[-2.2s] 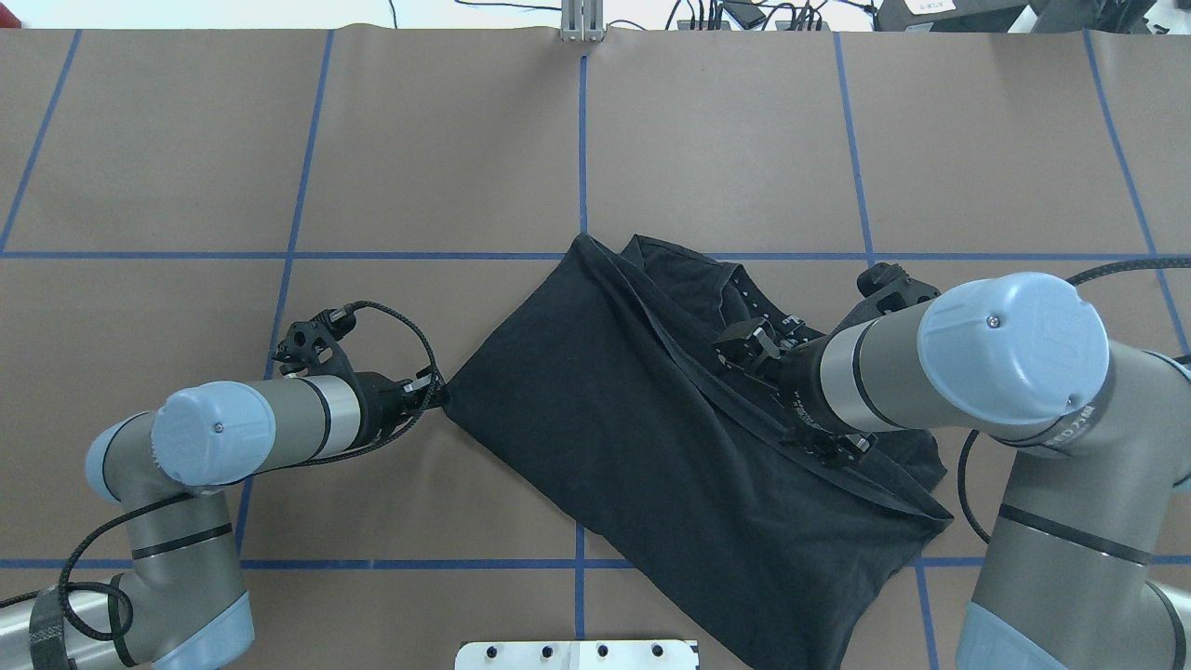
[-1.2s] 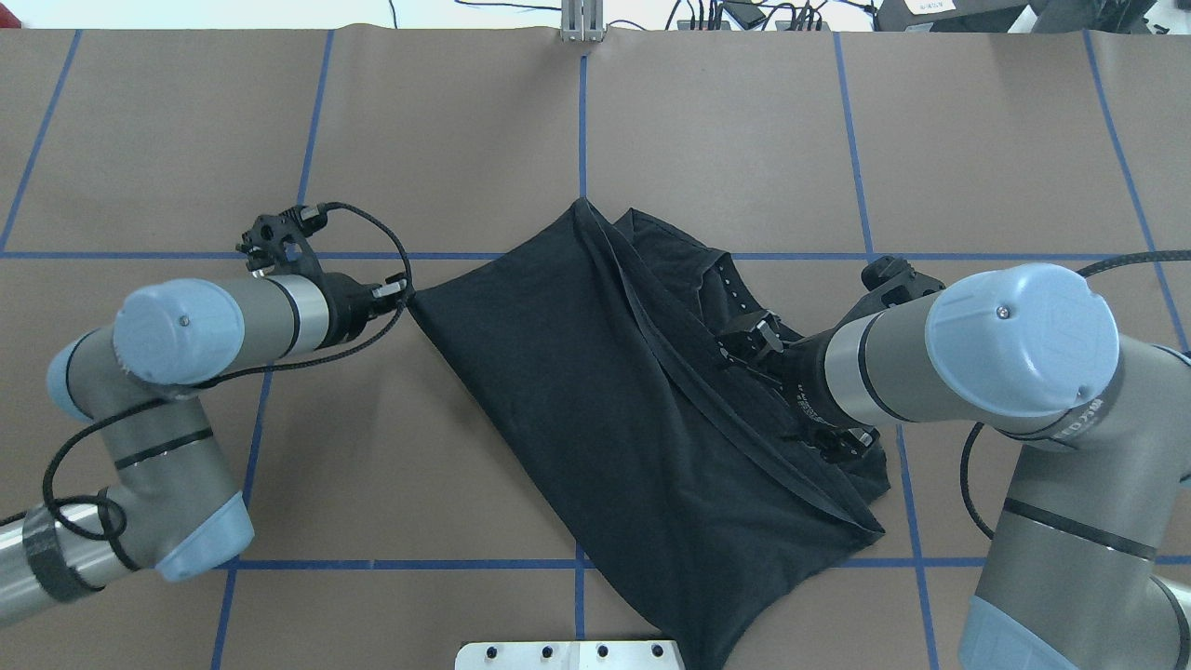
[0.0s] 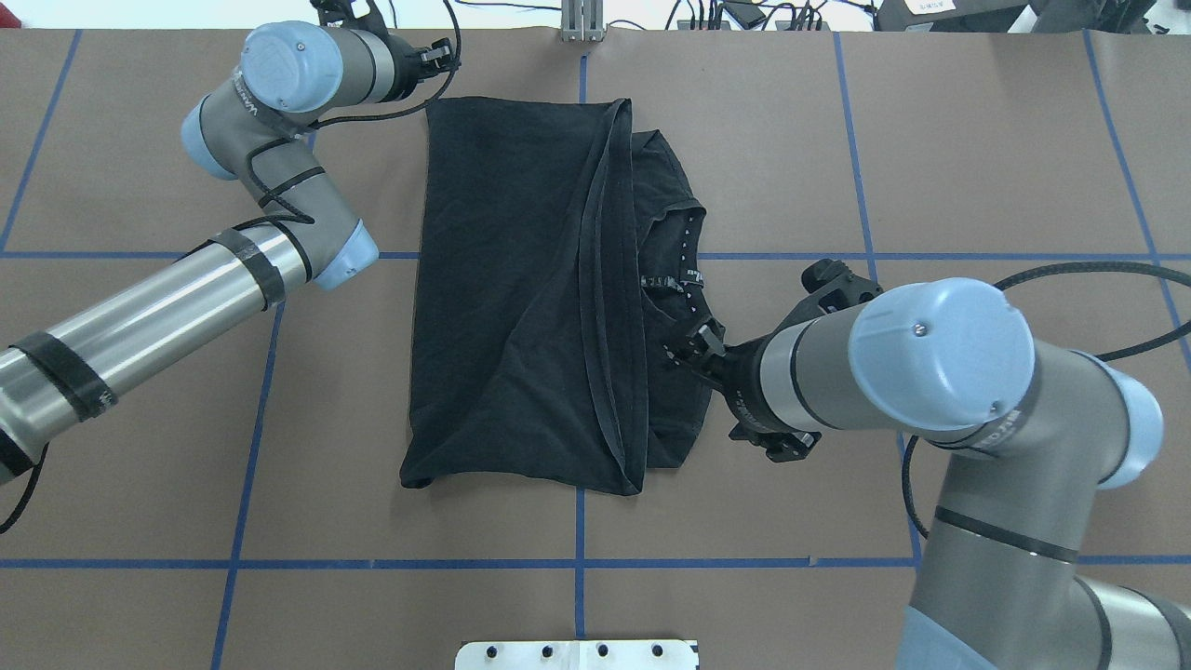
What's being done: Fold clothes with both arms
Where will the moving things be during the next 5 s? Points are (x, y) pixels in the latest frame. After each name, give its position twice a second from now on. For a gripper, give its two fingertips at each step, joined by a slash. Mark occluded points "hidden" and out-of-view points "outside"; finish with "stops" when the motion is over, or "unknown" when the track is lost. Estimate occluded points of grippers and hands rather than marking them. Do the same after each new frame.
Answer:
black T-shirt: (551, 296) (551, 296) (551, 296) (551, 296) (551, 296) (551, 296) (551, 296) (560, 308) (575, 328) stops
robot's left gripper: (429, 74)/(451, 66) (352, 121)/(405, 104) (319, 145)/(372, 130) (298, 157)/(351, 141) stops
robot's right gripper: (680, 364)/(740, 427) (636, 416)/(706, 441) (582, 432)/(629, 415) (599, 452)/(633, 429) (605, 471)/(633, 451) (601, 469)/(627, 450) (611, 456)/(611, 456) (659, 467)/(659, 466) (688, 505)/(688, 505) (665, 484)/(713, 482) (652, 443)/(712, 485)

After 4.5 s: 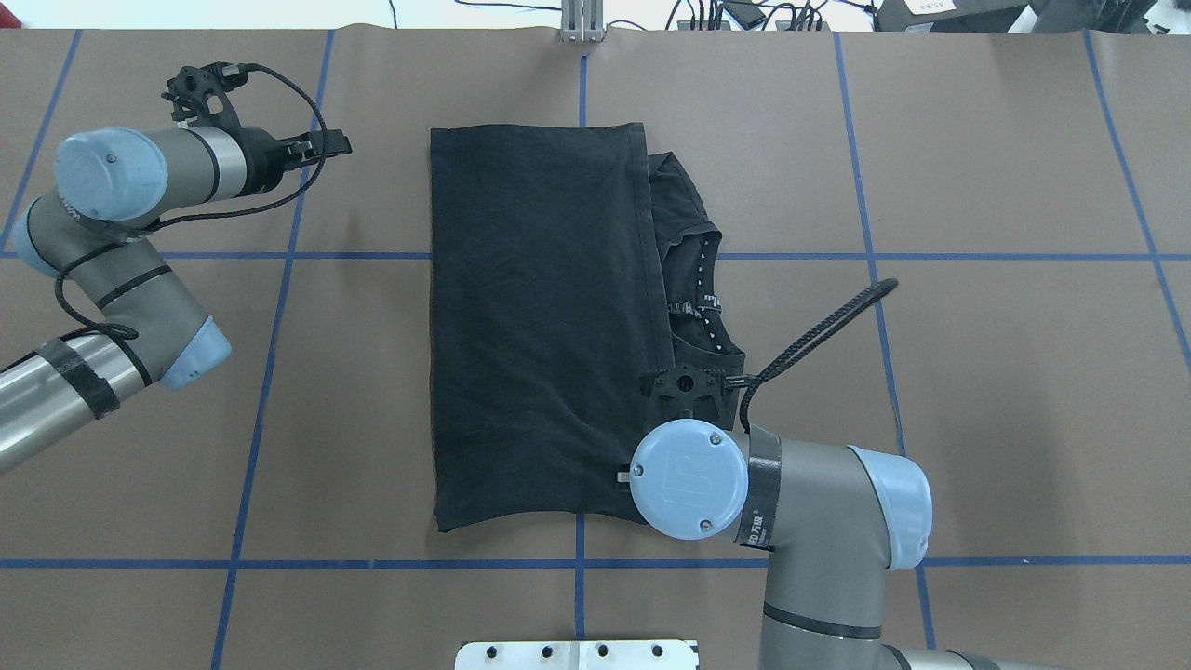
robot's left gripper: (295, 162)/(348, 146) (297, 161)/(350, 145) (298, 162)/(350, 144) (299, 162)/(351, 144) (298, 161)/(350, 143) (298, 161)/(350, 143) (303, 158)/(355, 139) (335, 237)/(378, 202) (374, 382)/(412, 336) (410, 471)/(450, 425) (435, 550)/(479, 504)
robot's right gripper: (663, 483)/(713, 481) (654, 441)/(713, 485) (666, 444)/(716, 496) (667, 459)/(713, 507) (673, 469)/(700, 497) (685, 481)/(687, 483) (687, 481)/(688, 483) (691, 484)/(693, 486) (697, 484)/(699, 486) stops

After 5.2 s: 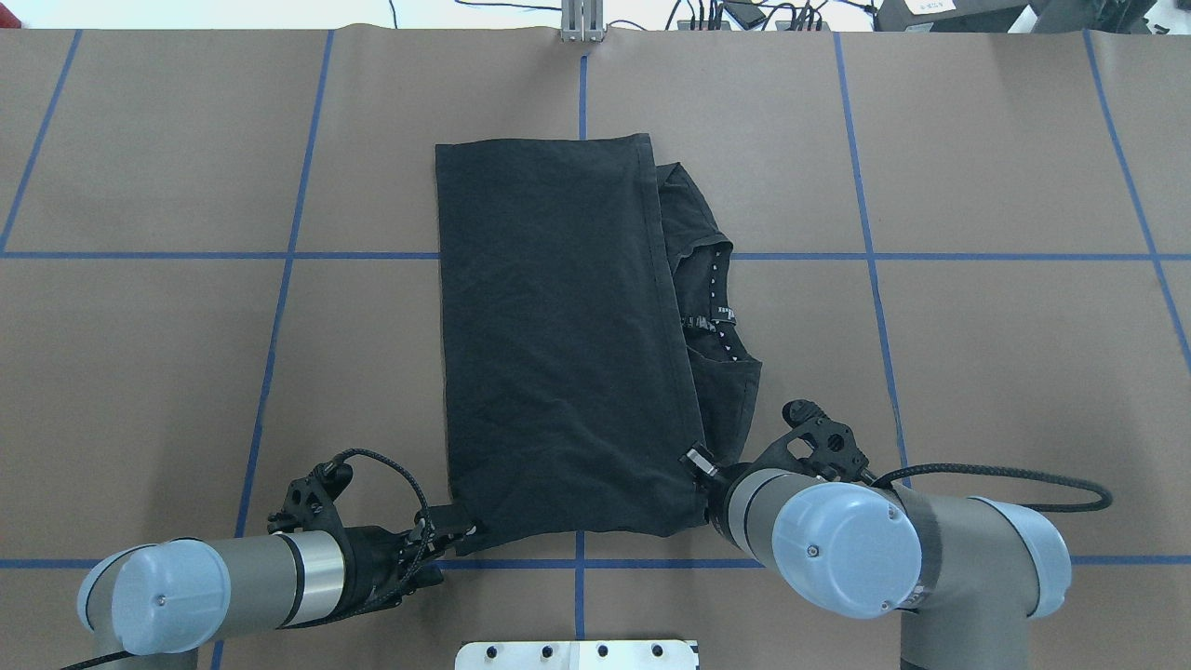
black T-shirt: (584, 344) (584, 344) (584, 344) (586, 348) (601, 402) (605, 387) (603, 345) (603, 327) (603, 313) stops
robot's left gripper: (441, 568)/(485, 524) (450, 560)/(485, 524) (468, 521)/(478, 509) (477, 521)/(478, 520) (447, 554)/(448, 552) (437, 509)/(438, 507) (446, 368)/(447, 366) (462, 281)/(463, 279) (456, 201)/(463, 189) (415, 159)/(445, 112) (365, 164)/(412, 126)
robot's right gripper: (705, 487)/(707, 489) (705, 486)/(707, 488) (704, 487)/(706, 489) (704, 489)/(707, 492) (727, 551)/(729, 553) (749, 539)/(752, 542) (729, 387)/(731, 390) (698, 266)/(700, 268) (674, 182)/(683, 193) (651, 106)/(690, 153) (708, 107)/(759, 150)

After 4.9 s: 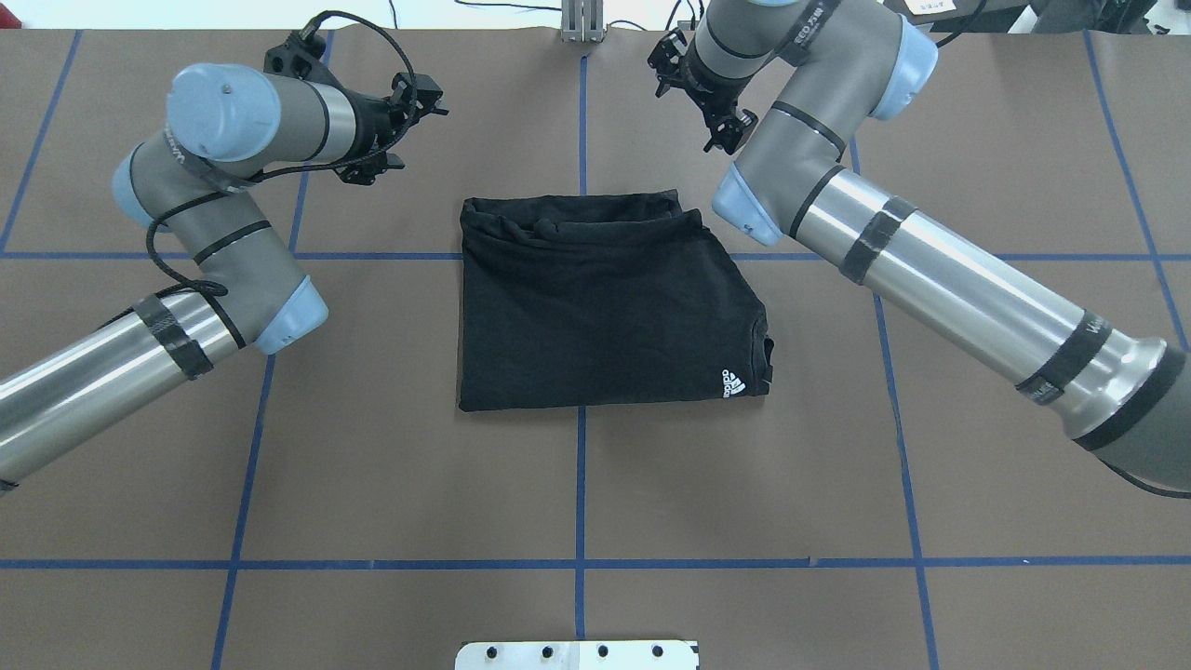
robot's left gripper: (382, 161)/(427, 118) (201, 174)/(259, 172) outside/(39, 185) outside outside outside outside outside outside outside outside
robot's right gripper: (688, 102)/(736, 148) (895, 152)/(961, 167) (1108, 174)/(1178, 172) outside outside outside outside outside outside outside outside

